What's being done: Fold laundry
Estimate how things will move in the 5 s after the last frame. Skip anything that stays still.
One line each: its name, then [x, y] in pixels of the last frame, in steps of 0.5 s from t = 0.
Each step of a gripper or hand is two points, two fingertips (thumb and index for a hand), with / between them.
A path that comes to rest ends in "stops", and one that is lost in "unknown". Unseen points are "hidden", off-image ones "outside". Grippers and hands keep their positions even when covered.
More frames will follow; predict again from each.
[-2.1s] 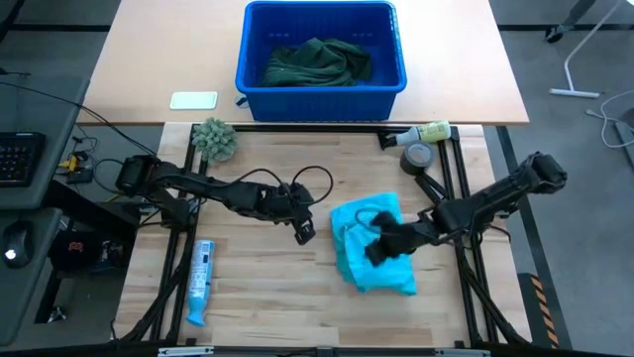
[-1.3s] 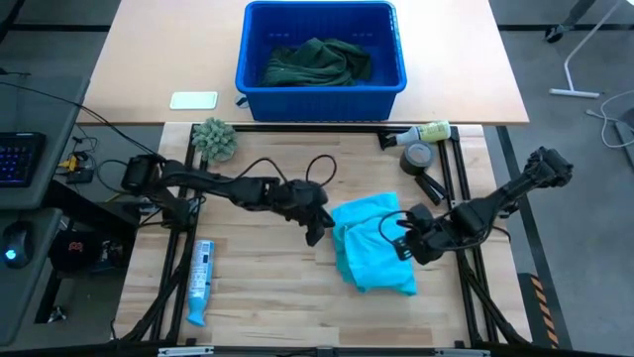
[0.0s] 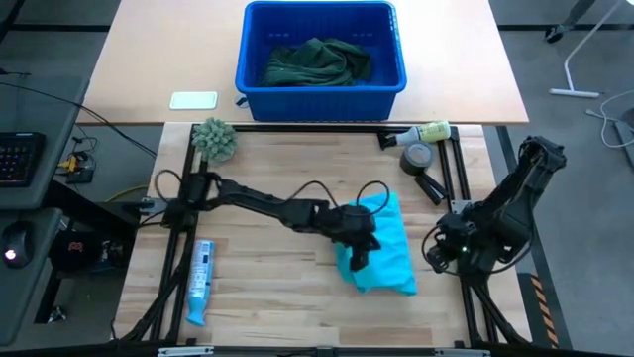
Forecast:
folded turquoise garment: [371, 243] [354, 237] [324, 209] [306, 193] [307, 194] [316, 208] [316, 208] [314, 206] [303, 193] [288, 177] [282, 168]
robot's left gripper: [380, 247]/[380, 247] [341, 240]/[341, 240] [314, 211]/[314, 211] [299, 198]/[299, 198] [310, 201]/[310, 201] [316, 219]/[316, 219] [321, 194]/[321, 194] [315, 214]/[315, 214] [306, 205]/[306, 205] [291, 182]/[291, 182] [283, 165]/[283, 165]
robot's right gripper: [431, 250]/[431, 250] [424, 242]/[424, 242] [422, 241]/[422, 241] [420, 238]/[420, 238] [420, 237]/[420, 237] [419, 236]/[419, 236] [419, 237]/[419, 237] [418, 235]/[418, 235] stops

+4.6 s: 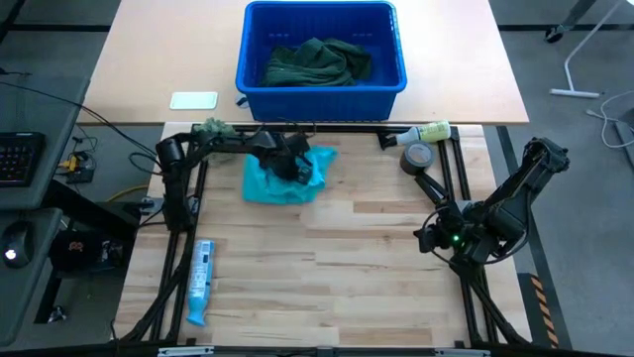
folded turquoise garment: [285, 174] [281, 167] stops
robot's left gripper: [290, 177]/[290, 177] [284, 165]/[284, 165] [291, 150]/[291, 150] [297, 139]/[298, 140] [288, 127]/[294, 134] [259, 91]/[269, 94] [253, 72]/[264, 71] [234, 69]/[247, 67] [233, 77]/[245, 76] [239, 82]/[251, 82] [239, 81]/[251, 82]
robot's right gripper: [414, 233]/[414, 233] [414, 234]/[414, 234] [414, 234]/[414, 234] [413, 234]/[413, 234] [390, 203]/[392, 202] [370, 143]/[378, 142] [375, 114]/[384, 113] [380, 108]/[389, 107] [392, 90]/[405, 89] [402, 50]/[416, 49] [393, 72]/[406, 73]

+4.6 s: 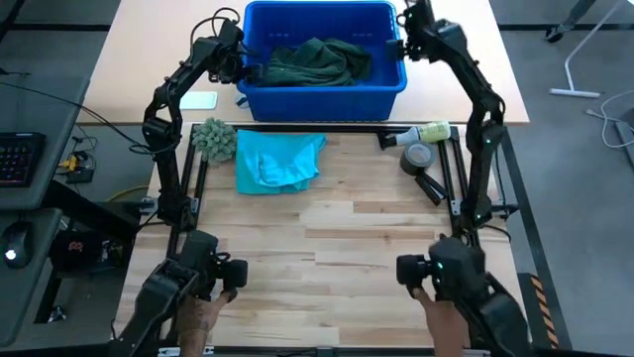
blue plastic basket: [321, 61] [321, 61] [320, 61] [320, 63] [321, 75] [322, 85] [325, 91] [328, 96] stops
green buttoned shirt: [317, 65] [317, 65] [316, 65] [316, 67] [318, 77] [321, 85] [323, 91] [326, 97] stops
hand on the right: [415, 290]/[435, 277] [412, 290]/[429, 277] [409, 290]/[423, 277] [406, 290]/[418, 277] outside outside outside outside outside outside [376, 347]/[393, 336]
robot's left gripper: [240, 82]/[252, 82] [239, 81]/[250, 82] [236, 77]/[248, 78] [241, 72]/[245, 72] [233, 55]/[236, 56] [241, 92]/[245, 93] [238, 110]/[250, 114] [238, 110]/[252, 115] [224, 92]/[240, 96] [237, 64]/[253, 67] [270, 94]/[283, 101]
robot's right gripper: [398, 54]/[412, 53] [392, 72]/[405, 73] [388, 78]/[400, 79] [389, 80]/[393, 80] [394, 79]/[397, 79] [396, 103]/[401, 102] [402, 128]/[412, 126] [405, 118]/[420, 116] [415, 90]/[431, 88] [394, 69]/[409, 67] [361, 74]/[374, 73]

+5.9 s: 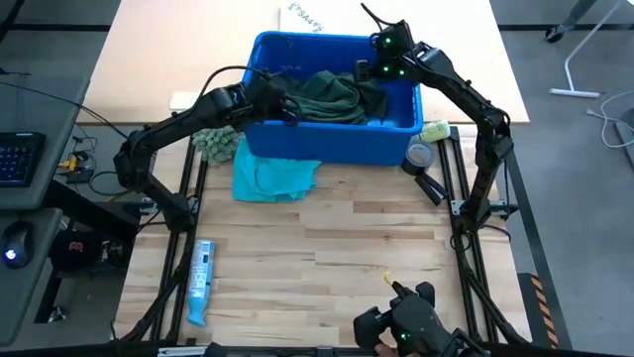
green buttoned shirt: [328, 100] [328, 100] [327, 102] [326, 104] [325, 105] [325, 101] [349, 74] [386, 59] [390, 80] [365, 66] [361, 69]
dark crumpled garment: hidden hidden [326, 114] [326, 115] [326, 116] [326, 113] [342, 100] [362, 86] hidden hidden hidden
hand on the right: [376, 346]/[393, 335] [376, 346]/[393, 335] outside [342, 335]/[357, 324] [333, 326]/[348, 315] [331, 314]/[347, 303] outside outside outside outside outside
robot's left gripper: [281, 99]/[281, 99] [278, 118]/[278, 118] [281, 135]/[281, 135] [285, 142]/[285, 142] [285, 142]/[285, 142] [285, 142]/[285, 142] [283, 124]/[283, 124] [277, 107]/[277, 107] [279, 106]/[279, 106] [286, 108]/[286, 108] [286, 63]/[287, 63]
robot's right gripper: [357, 72]/[370, 71] [357, 73]/[369, 71] [353, 78]/[365, 77] [339, 106]/[351, 105] [337, 112]/[349, 116] [331, 112]/[334, 114] [348, 46]/[348, 46] [401, 19]/[401, 19] [413, 14]/[413, 14] [360, 13]/[361, 13] [372, 10]/[372, 10]

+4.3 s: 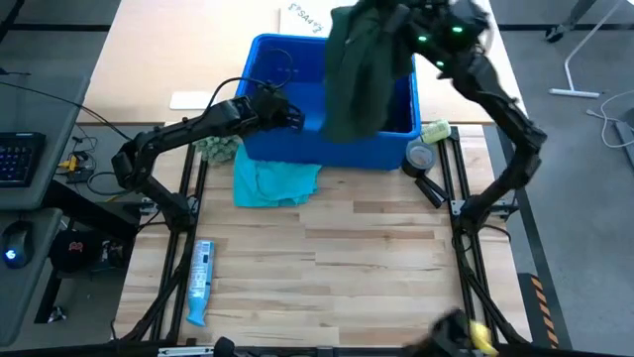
green buttoned shirt: [367, 65] [363, 68] [359, 71] [359, 72] [359, 72] [356, 72] [347, 70] [337, 67] [344, 68] [360, 89] [367, 169]
robot's left gripper: [286, 108]/[286, 108] [287, 79]/[287, 79] [301, 67]/[305, 71] [317, 71]/[321, 76] [331, 73]/[334, 79] [342, 73]/[342, 74] [330, 47]/[330, 47] [305, 24]/[305, 24] [308, 39]/[308, 39] [270, 26]/[270, 26] [309, 144]/[309, 144]
robot's right gripper: [378, 2]/[378, 2] [365, 11]/[365, 12] [371, 11]/[371, 11] [369, 14]/[369, 14] [369, 14]/[369, 14] [371, 15]/[371, 15] [358, 27]/[363, 27] [373, 22]/[380, 23] [375, 22]/[376, 22] [448, 31]/[448, 31] [397, 139]/[397, 139]

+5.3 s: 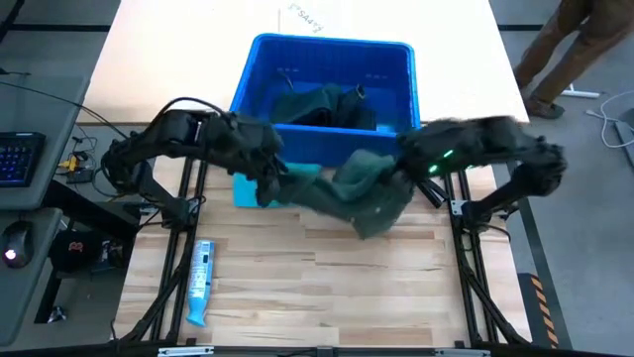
green buttoned shirt: [357, 191] [354, 208] [356, 212] [358, 203] [361, 199] [372, 208] [378, 218] [365, 217] [360, 219] [363, 224] [364, 225]
robot's left gripper: [293, 176]/[293, 176] [278, 179]/[278, 179] [300, 196]/[300, 196] [292, 183]/[292, 183] [294, 184]/[294, 184] [292, 150]/[292, 150] [306, 164]/[306, 164] [303, 152]/[303, 152] [303, 154]/[306, 159] [302, 152]/[306, 158] [294, 146]/[294, 146]
robot's right gripper: [378, 179]/[378, 179] [377, 200]/[377, 200] [388, 188]/[388, 188] [387, 175]/[387, 175] [396, 176]/[396, 176] [414, 194]/[414, 194] [392, 200]/[392, 200] [374, 196]/[377, 188] [376, 210]/[378, 202] [392, 180]/[401, 170] [366, 160]/[367, 160]

